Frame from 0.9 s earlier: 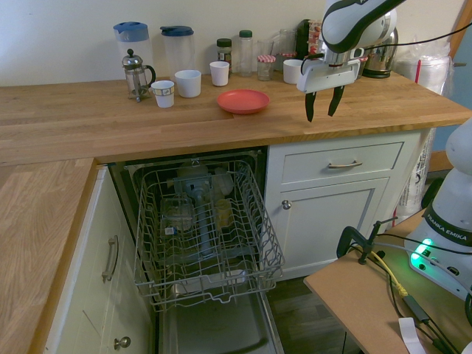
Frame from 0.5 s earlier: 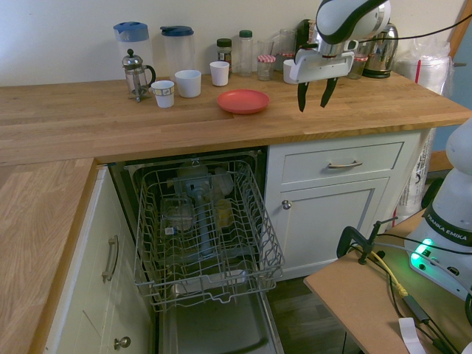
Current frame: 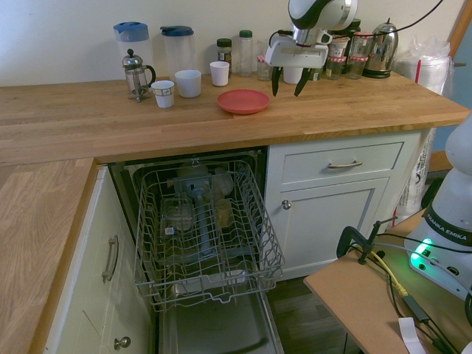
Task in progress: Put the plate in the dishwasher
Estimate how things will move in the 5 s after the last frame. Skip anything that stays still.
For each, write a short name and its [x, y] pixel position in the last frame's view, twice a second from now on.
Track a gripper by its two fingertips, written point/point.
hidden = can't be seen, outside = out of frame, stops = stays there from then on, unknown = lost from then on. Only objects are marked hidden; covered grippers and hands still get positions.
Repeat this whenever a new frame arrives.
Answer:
red plate: [243, 101] [243, 101] [243, 101] [243, 101] [239, 102] [235, 102] [234, 91] [232, 81] [224, 86] [209, 116] [204, 129]
robot gripper: [274, 97]/[296, 97] [257, 95]/[278, 101] [252, 95]/[272, 103] [249, 97]/[267, 103] [252, 100]/[263, 103] [256, 104]/[261, 104] [256, 91]/[259, 90] [254, 76]/[257, 75] [242, 70]/[245, 69] [216, 88]/[218, 86] [204, 99]/[207, 97]

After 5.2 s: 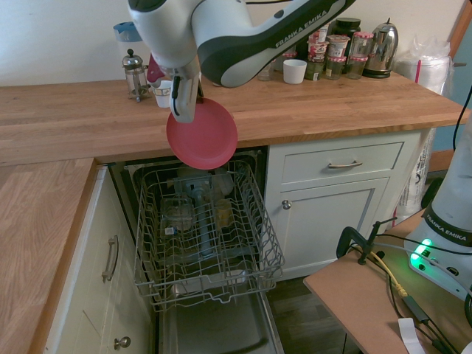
red plate: [202, 133] [179, 169] [180, 189] [181, 209] [181, 224] [180, 235] [180, 243] [181, 248] [181, 252] [181, 257] [181, 257]
robot gripper: [200, 103]/[202, 101] [171, 143]/[173, 140] [169, 167]/[171, 164] [168, 190]/[170, 187] [165, 209]/[167, 206] [162, 222]/[164, 219] [163, 231]/[165, 228] [165, 236]/[168, 230] [163, 242]/[171, 228] [162, 248]/[174, 224] [164, 247]/[177, 223]

